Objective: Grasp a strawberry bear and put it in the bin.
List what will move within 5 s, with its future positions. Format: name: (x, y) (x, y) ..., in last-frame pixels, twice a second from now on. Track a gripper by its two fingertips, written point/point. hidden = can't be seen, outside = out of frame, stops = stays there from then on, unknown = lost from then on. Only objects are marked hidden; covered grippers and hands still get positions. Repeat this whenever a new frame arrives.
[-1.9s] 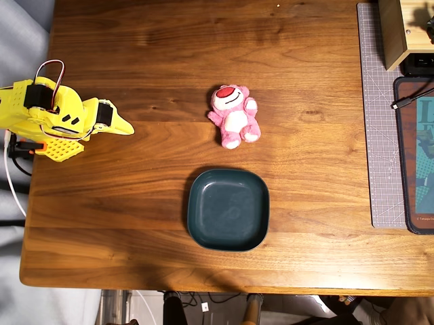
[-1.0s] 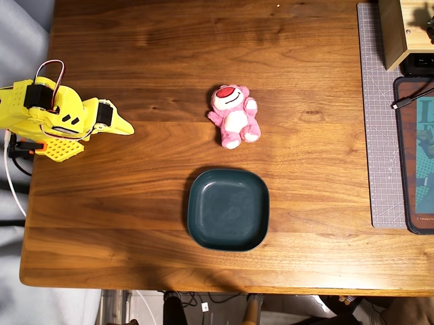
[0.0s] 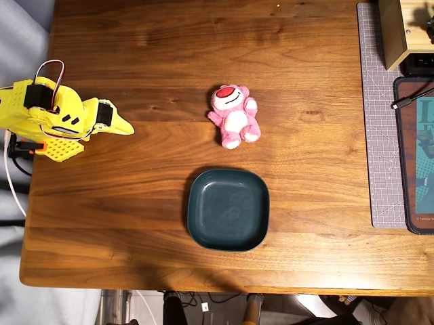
yellow robot gripper: (134, 132)/(130, 133) (134, 132)/(130, 133) (134, 132)/(130, 133) (134, 131)/(130, 132) (153, 126)/(149, 127) (186, 119)/(181, 119) (213, 114)/(201, 115) (237, 110)/(213, 112) (250, 106)/(215, 110) (260, 98)/(211, 108) (263, 105)/(210, 115)

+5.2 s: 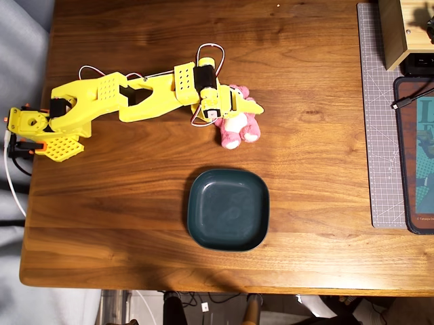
pink plush bear: (235, 116) (235, 116) (235, 112) (220, 108) (225, 109) (218, 111) (209, 153) (212, 177) (221, 175) (224, 181) (226, 191)
yellow robot gripper: (263, 110)/(210, 119) (260, 118)/(210, 125) (258, 109)/(208, 116) (230, 109)/(209, 113) (237, 112)/(215, 112) (230, 116)/(210, 113) (220, 161)/(201, 155) (224, 186)/(205, 178) (233, 183)/(214, 176) (237, 188)/(217, 181) (239, 199)/(218, 191)

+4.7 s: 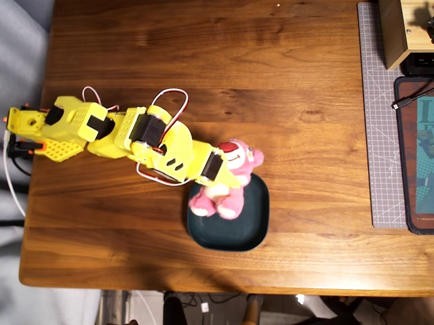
pink plush bear: (227, 179) (225, 199) (234, 204) (234, 215) (234, 224) stops
yellow robot gripper: (239, 187)/(219, 180) (238, 207)/(218, 198) (255, 213)/(219, 200) (225, 195)/(205, 188) (182, 156)/(176, 156) (129, 103)/(124, 105) (125, 109)/(121, 111) (132, 120)/(128, 122) (133, 125)/(130, 126) stops

